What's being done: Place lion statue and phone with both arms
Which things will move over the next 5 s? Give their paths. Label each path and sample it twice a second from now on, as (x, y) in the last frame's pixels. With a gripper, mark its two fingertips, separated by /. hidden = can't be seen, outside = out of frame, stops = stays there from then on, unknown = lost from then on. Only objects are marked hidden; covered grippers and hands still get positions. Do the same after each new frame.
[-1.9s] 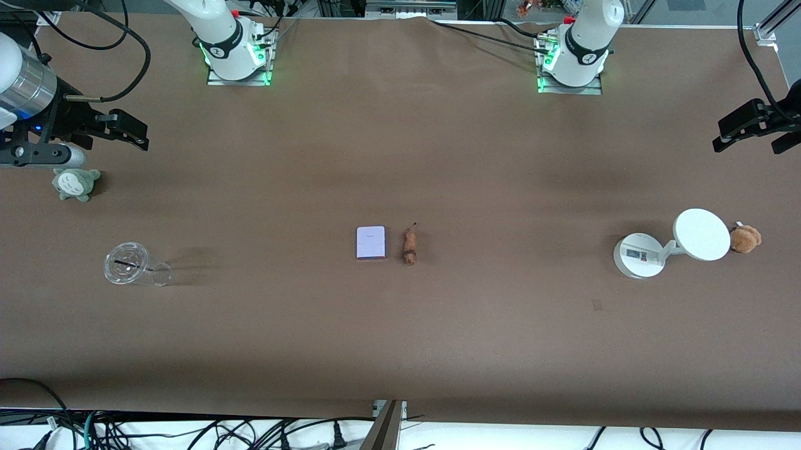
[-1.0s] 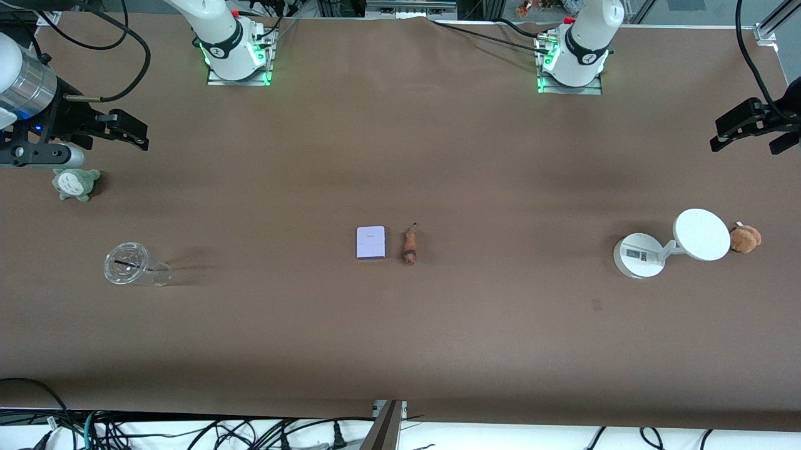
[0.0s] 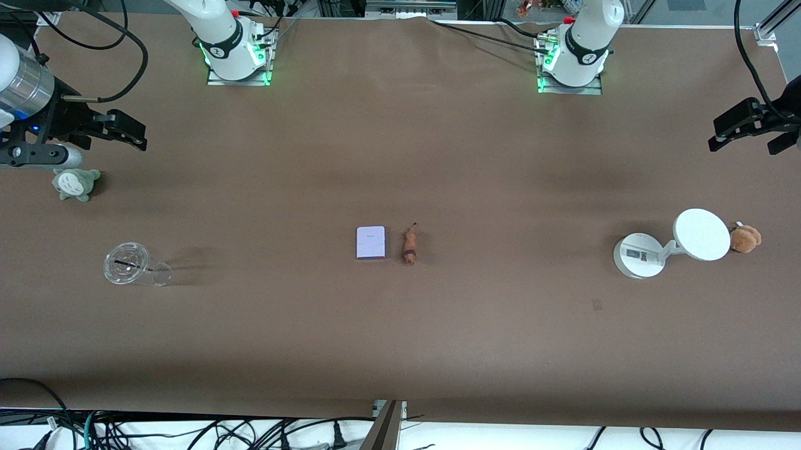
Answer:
robot's left gripper: (711, 147)/(767, 149) (710, 146)/(766, 149) (709, 146)/(765, 149) (707, 146)/(763, 149) (706, 144)/(761, 147) (706, 144)/(762, 147) (705, 144)/(761, 147) (655, 161)/(705, 169) (645, 184)/(689, 189) (631, 183)/(674, 183) (588, 183)/(630, 179)

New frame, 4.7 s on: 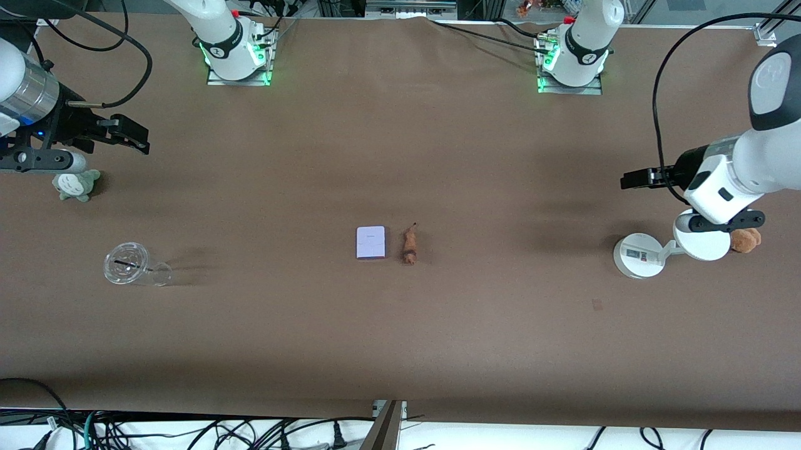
robot's left gripper: (623, 183)/(665, 180) (541, 184)/(584, 178) (458, 205)/(496, 195) (435, 237)/(469, 227) (415, 243)/(449, 234) (395, 236)/(427, 230) (388, 242)/(420, 237) (391, 244)/(419, 242) (400, 246)/(413, 245) (413, 260)/(425, 260) (471, 270)/(484, 270)
robot's right gripper: (95, 149)/(145, 150) (95, 149)/(145, 150) (95, 149)/(145, 151) (95, 149)/(145, 151) (96, 150)/(146, 152) (100, 157)/(150, 158) (113, 171)/(161, 172) (116, 175)/(163, 177) (126, 190)/(172, 192) (141, 204)/(185, 205) (205, 226)/(245, 224)

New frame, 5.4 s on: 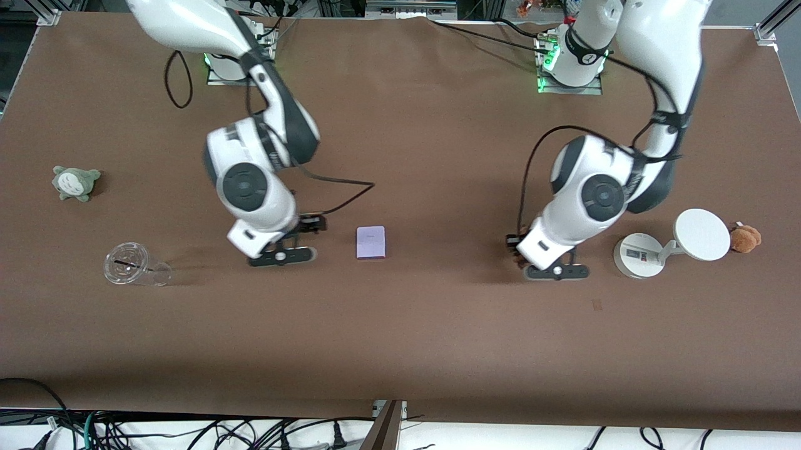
small brown lion statue: (519, 252) (578, 250) (585, 251) (592, 255) (581, 258) (573, 261) stops
lavender folded phone: (370, 243) (370, 243) (370, 243) (370, 243) (370, 243) (370, 243) (370, 243) (369, 244) (363, 247) (321, 270) (253, 277)
robot's left gripper: (516, 251)/(530, 251) (570, 244)/(582, 245) (577, 247)/(589, 247) (584, 252)/(596, 252) (572, 257)/(584, 258) (566, 260)/(578, 261) (565, 259)/(577, 261) (559, 258)/(590, 263) (590, 225)/(628, 233) (666, 150)/(715, 156) (704, 131)/(757, 132)
robot's right gripper: (277, 234)/(314, 230) (332, 234)/(366, 234) (352, 232)/(384, 234) (355, 236)/(387, 237) (357, 239)/(389, 239) (357, 241)/(389, 240) (356, 244)/(388, 242) (354, 245)/(386, 243) (356, 246)/(383, 245) (314, 265)/(343, 266) (231, 278)/(260, 280)

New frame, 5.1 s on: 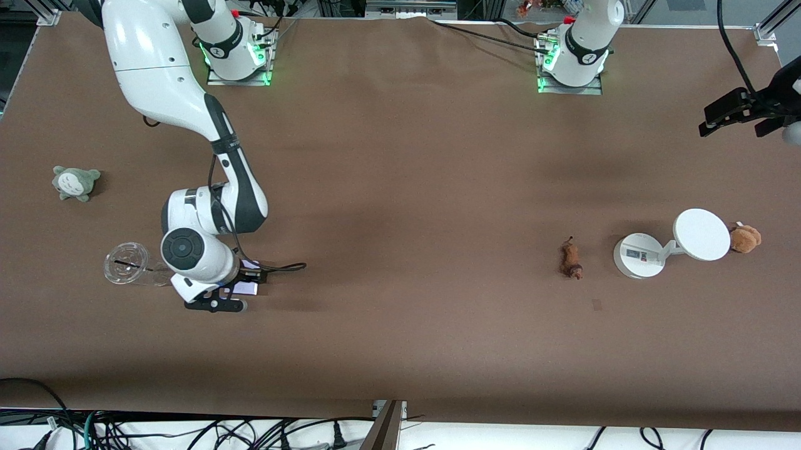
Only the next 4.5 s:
lavender folded phone: (245, 278) (222, 279) (208, 279) stops
robot's left gripper: (702, 131)/(755, 131) (692, 133)/(744, 131) (692, 133)/(744, 130) (691, 134)/(742, 130) (687, 135)/(738, 132) (686, 137)/(737, 134) (702, 146)/(755, 141) stops
robot's right gripper: (228, 277)/(257, 280) (205, 278)/(234, 280) (189, 279)/(219, 281) (190, 278)/(219, 280) (185, 284)/(220, 286) (162, 267)/(203, 267) (122, 213)/(169, 212) (93, 160)/(142, 158) (66, 130)/(117, 130) (75, 137)/(125, 136)

